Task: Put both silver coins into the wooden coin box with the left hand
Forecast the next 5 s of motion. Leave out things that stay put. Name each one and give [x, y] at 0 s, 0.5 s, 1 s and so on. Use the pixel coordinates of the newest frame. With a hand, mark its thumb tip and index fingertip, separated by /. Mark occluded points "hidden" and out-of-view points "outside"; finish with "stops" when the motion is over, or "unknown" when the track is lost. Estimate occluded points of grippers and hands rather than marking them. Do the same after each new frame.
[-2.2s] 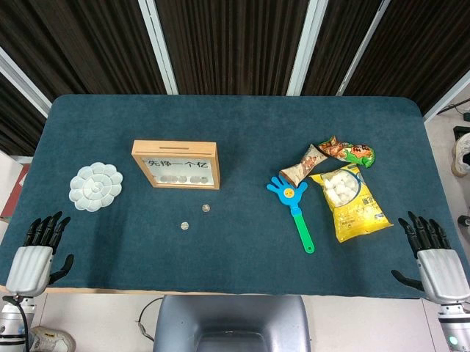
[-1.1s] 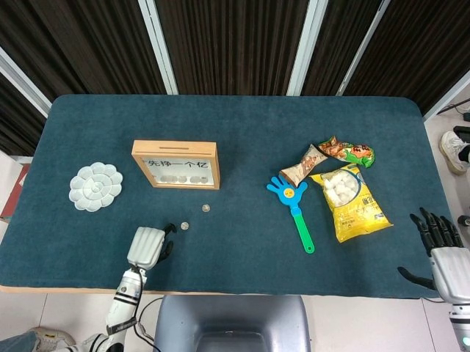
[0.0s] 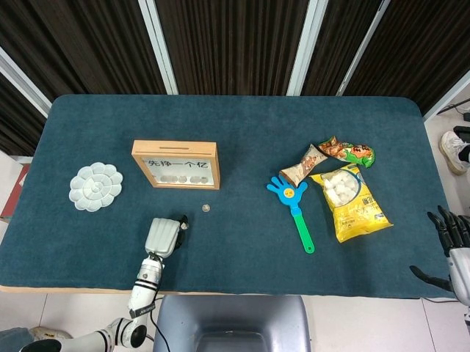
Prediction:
silver coin: [184, 226] [183, 225] [181, 226] [179, 226] [179, 224] [176, 194] [174, 159] [170, 142] [172, 145] [172, 146] hidden
left robot hand: [184, 231]/[186, 222] [183, 229]/[184, 222] [181, 228]/[181, 223] [179, 228]/[180, 223] [179, 226]/[179, 221] [176, 196]/[177, 191] [173, 162]/[174, 157] [170, 144]/[170, 139] [172, 147]/[172, 142] stops
right robot hand: [410, 267]/[428, 213] [410, 267]/[428, 213] [410, 267]/[427, 213] [409, 268]/[426, 213] [409, 268]/[425, 213] [403, 265]/[417, 211] [396, 262]/[408, 207] [396, 260]/[408, 205] [399, 260]/[413, 205] stops

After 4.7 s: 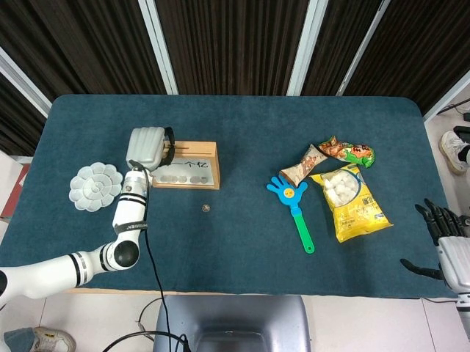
silver coin: [172, 147] hidden hidden [181, 180] stops
left robot hand: [172, 149]/[173, 144] [171, 147]/[173, 142] [180, 163]/[183, 153] [184, 202]/[189, 188] [191, 221]/[196, 211] [204, 216]/[207, 207] [207, 213]/[209, 205] [205, 213]/[207, 205] stops
right robot hand: [401, 260]/[416, 205] [402, 260]/[416, 205] [400, 261]/[414, 205] [398, 263]/[411, 208] [408, 262]/[427, 206] [412, 260]/[433, 205] [412, 261]/[432, 205] [412, 261]/[432, 205] [412, 261]/[433, 205] [413, 261]/[434, 205] [415, 261]/[436, 205]

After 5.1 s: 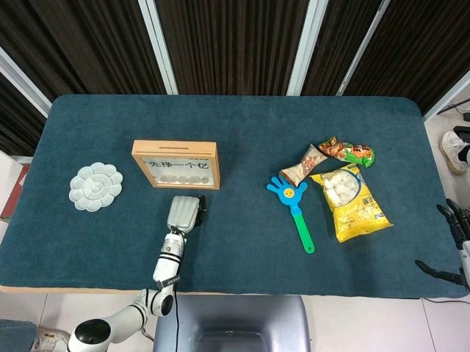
silver coin: [205, 210] [204, 209] [204, 209] [207, 206] [193, 186] [169, 147] [165, 141] [170, 144] [171, 147] [172, 177] [173, 179]
left robot hand: [203, 212]/[204, 207] [203, 211]/[203, 206] [203, 211]/[203, 206] [205, 209]/[206, 203] [192, 188]/[192, 183] [168, 149]/[168, 144] [165, 143]/[165, 138] [170, 146]/[169, 141] [170, 149]/[171, 144] [171, 149]/[174, 144] [164, 161]/[170, 136]
right robot hand: [416, 261]/[437, 205] [413, 261]/[435, 205] [413, 261]/[434, 205] [411, 261]/[431, 205] [406, 262]/[423, 205] [404, 262]/[420, 205] [405, 262]/[420, 205] [406, 261]/[422, 205] [405, 262]/[422, 205] [408, 262]/[423, 205] [404, 265]/[417, 209]

